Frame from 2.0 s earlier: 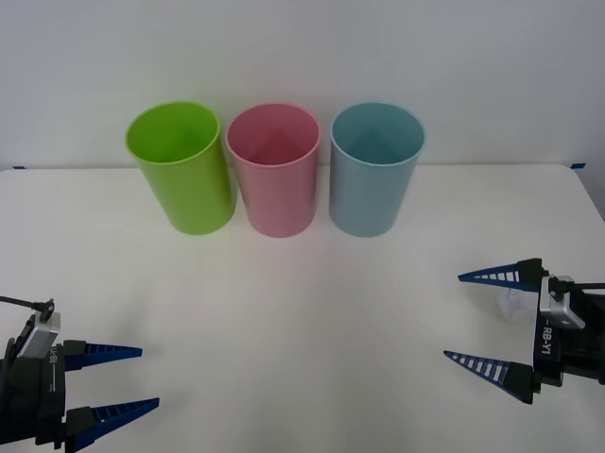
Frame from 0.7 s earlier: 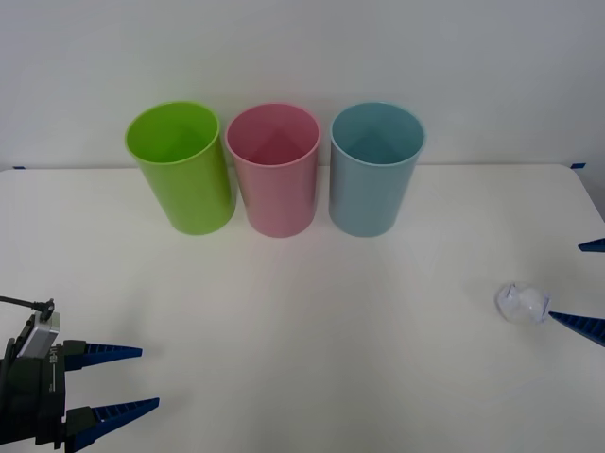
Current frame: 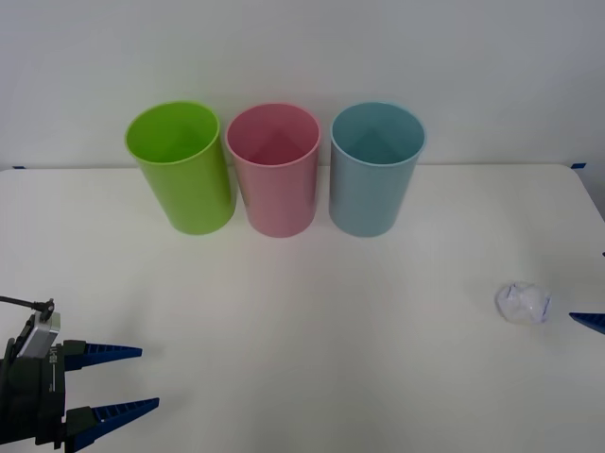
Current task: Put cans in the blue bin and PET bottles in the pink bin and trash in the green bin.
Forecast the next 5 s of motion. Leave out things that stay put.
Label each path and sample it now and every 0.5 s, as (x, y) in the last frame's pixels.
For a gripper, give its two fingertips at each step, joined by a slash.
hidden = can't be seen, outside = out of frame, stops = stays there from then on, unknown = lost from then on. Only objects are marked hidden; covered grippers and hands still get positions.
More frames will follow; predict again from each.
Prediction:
crumpled white paper ball: (523, 303) (523, 303) (523, 303) (523, 303) (523, 303) (523, 303) (523, 303) (523, 303) (522, 301) (511, 296) (497, 289)
robot's right gripper: (577, 315)/outside (568, 317)/(601, 268) (556, 310)/(588, 266) (545, 315)/(575, 274) (529, 316)/(560, 276) (522, 321)/(553, 282) (512, 322)/(543, 285) (505, 320)/(535, 284) (504, 320)/(533, 285) (513, 309)/(520, 299) (500, 296)/(506, 287)

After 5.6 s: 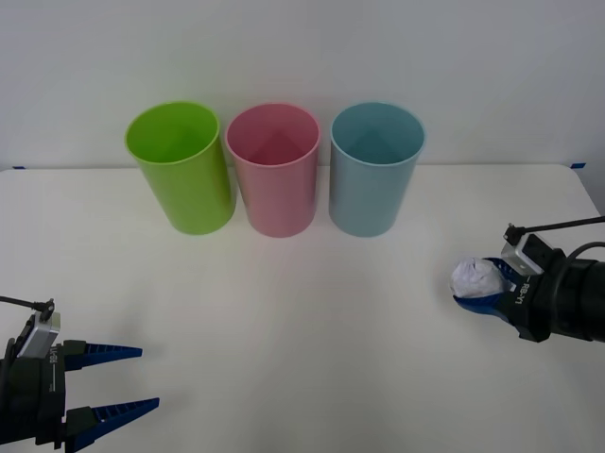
crumpled white paper ball: (479, 280) (426, 234) (372, 187) (303, 139) (242, 104) (204, 93) (178, 89) (183, 86) (183, 89) (175, 96) (173, 97)
robot's right gripper: (463, 289)/(469, 278) (420, 249)/(428, 237) (355, 200)/(362, 185) (286, 153)/(295, 140) (223, 113)/(232, 102) (188, 103)/(197, 93) (157, 98)/(167, 89) (178, 86)/(189, 78) (167, 109)/(177, 101) (159, 107)/(169, 99) (158, 107)/(168, 99)

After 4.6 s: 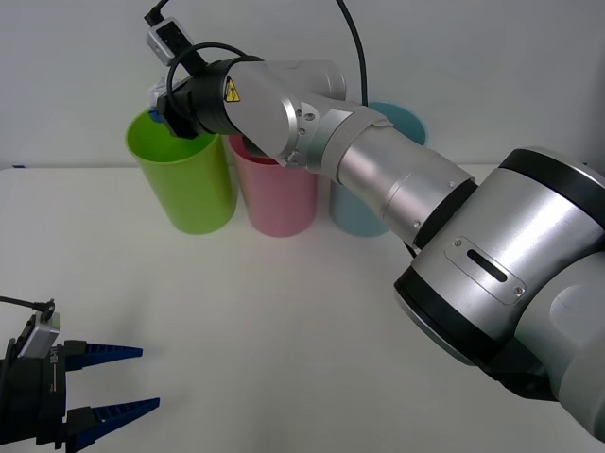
crumpled white paper ball: (173, 97) (173, 97) (167, 93) (161, 89) hidden hidden hidden hidden hidden hidden hidden
robot's right gripper: (158, 107)/(169, 99) (158, 107)/(168, 99) (156, 100)/(166, 92) (145, 97)/(155, 89) (145, 100)/(156, 92) (127, 113)/(172, 77) (125, 114)/(173, 76) (84, 86)/(139, 49) (79, 64)/(141, 23) (219, 130)/(266, 73) (333, 235)/(365, 168)

